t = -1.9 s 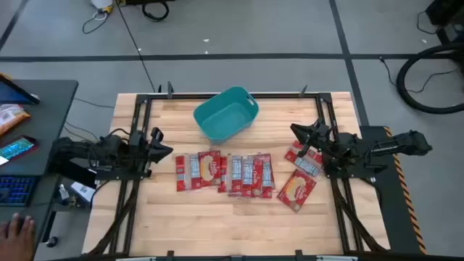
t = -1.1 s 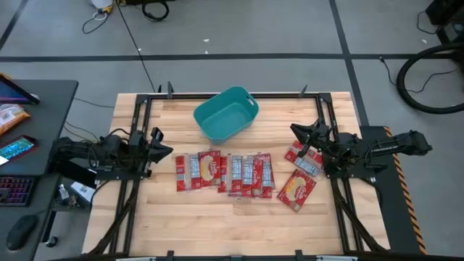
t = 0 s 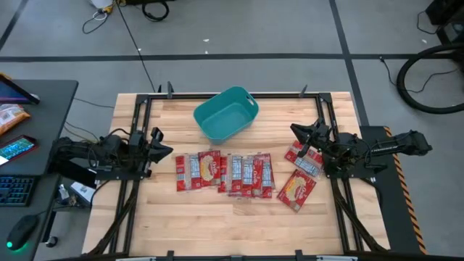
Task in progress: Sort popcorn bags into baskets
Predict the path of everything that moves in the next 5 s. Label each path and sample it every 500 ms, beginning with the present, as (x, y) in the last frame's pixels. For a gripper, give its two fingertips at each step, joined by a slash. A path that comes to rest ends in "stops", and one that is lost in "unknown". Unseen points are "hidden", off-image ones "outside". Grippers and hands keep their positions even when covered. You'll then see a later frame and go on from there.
red popcorn bag, picture side: (252, 176) (252, 176) (252, 176) (252, 176) (252, 176) (252, 176) (252, 176) (252, 176) (252, 176) (253, 175) (256, 163)
robot's left gripper: (173, 149)/(172, 150) (171, 158)/(171, 159) (176, 161)/(175, 162) (180, 156)/(180, 157) (180, 147)/(180, 150) (179, 139)/(180, 145) stops
robot's right gripper: (290, 126)/(291, 124) (302, 115)/(302, 113) (286, 117)/(287, 115) (258, 137)/(259, 135) (255, 154)/(258, 149) (256, 159)/(263, 156) (260, 172)/(268, 171) (257, 173)/(264, 172) (254, 173)/(261, 173) (258, 172)/(259, 172) (261, 157)/(261, 157)

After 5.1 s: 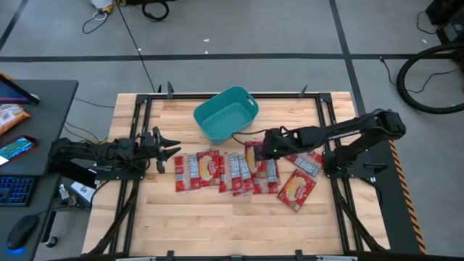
red popcorn bag, picture side: (257, 160) (248, 149) (240, 138) (236, 126) (239, 113) (240, 108) (235, 110) (229, 114) (223, 117) (223, 125) (223, 125)
robot's right gripper: (261, 154)/(261, 154) (256, 145)/(257, 145) (247, 135)/(247, 135) (244, 123)/(244, 122) (247, 110)/(248, 109) (243, 110)/(243, 110) (241, 114)/(241, 114) (233, 116)/(233, 116) (228, 120)/(230, 120) (231, 119)/(236, 119) (220, 131)/(224, 129)

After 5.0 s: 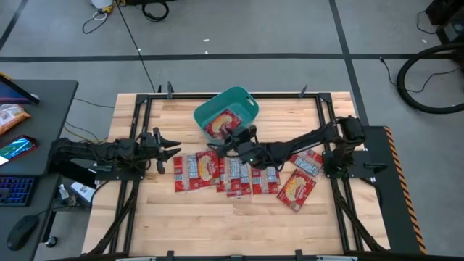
red popcorn bag, picture side: (266, 168) (266, 168) (266, 168) (266, 168) (266, 168) (261, 169) (259, 169) (260, 169) (259, 169) (252, 167) (249, 166)
red popcorn bag, label side: (264, 175) (264, 175) (264, 175) (264, 175) (264, 175) (257, 178) (251, 181) (251, 182) (251, 182) (249, 181) (247, 183)
robot's right gripper: (220, 131)/(224, 129) (221, 158)/(223, 155) (230, 162)/(233, 160) (250, 167)/(258, 164) (269, 173)/(278, 169) (261, 178)/(269, 175) (257, 179)/(264, 176) (267, 170)/(274, 167) (266, 172)/(272, 170) (255, 169)/(259, 168) (255, 170)/(255, 170)

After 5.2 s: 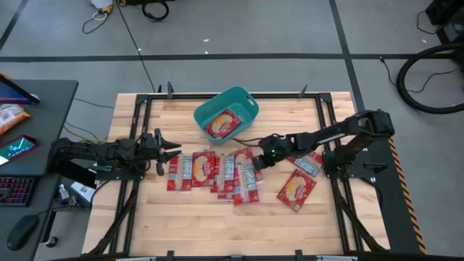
red popcorn bag, label side: (223, 174) (222, 175) (222, 175) (222, 175) (222, 175) (222, 175) (222, 175) (220, 176) (219, 177) (220, 173) (221, 154)
red popcorn bag, picture side: (248, 165) (246, 159) (252, 157) (258, 155) stops
robot's left gripper: (181, 146)/(182, 151) (182, 151)/(181, 156) (178, 144)/(178, 150) (179, 144)/(179, 149) (179, 134)/(181, 139) stops
robot's right gripper: (254, 165)/(254, 165) (253, 160)/(253, 160) (248, 155)/(248, 155) (252, 155)/(252, 155) (251, 161)/(252, 156) (245, 164)/(247, 153) (237, 168)/(241, 160) (228, 168)/(232, 163) (225, 166)/(228, 163) (227, 163)/(227, 163) (226, 147)/(226, 147)

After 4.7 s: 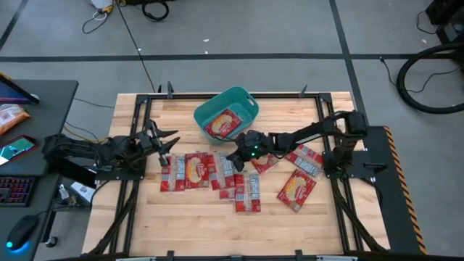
red popcorn bag, label side: (221, 170) (220, 143) (220, 116) (220, 116) (220, 119) (223, 121) stops
robot's right gripper: (226, 158)/(227, 158) (228, 136)/(228, 136) (229, 112)/(230, 112) (225, 113)/(226, 113) (224, 121)/(225, 120) (237, 116)/(241, 113) (230, 141)/(232, 137) (250, 154)/(253, 149) (262, 154)/(268, 147) (265, 144)/(271, 138) (265, 141)/(271, 136)

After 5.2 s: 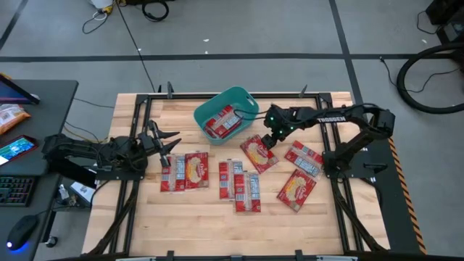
red popcorn bag, picture side: (259, 154) (258, 154) (256, 154) (251, 154) (238, 151) (225, 131) (223, 110) (222, 113) stops
robot's right gripper: (264, 145)/(270, 140) (261, 155)/(267, 151) (263, 154)/(265, 153) (260, 152)/(260, 152) (248, 150)/(248, 150) (233, 128)/(233, 128) (234, 112)/(234, 111) (230, 115)/(230, 115) stops

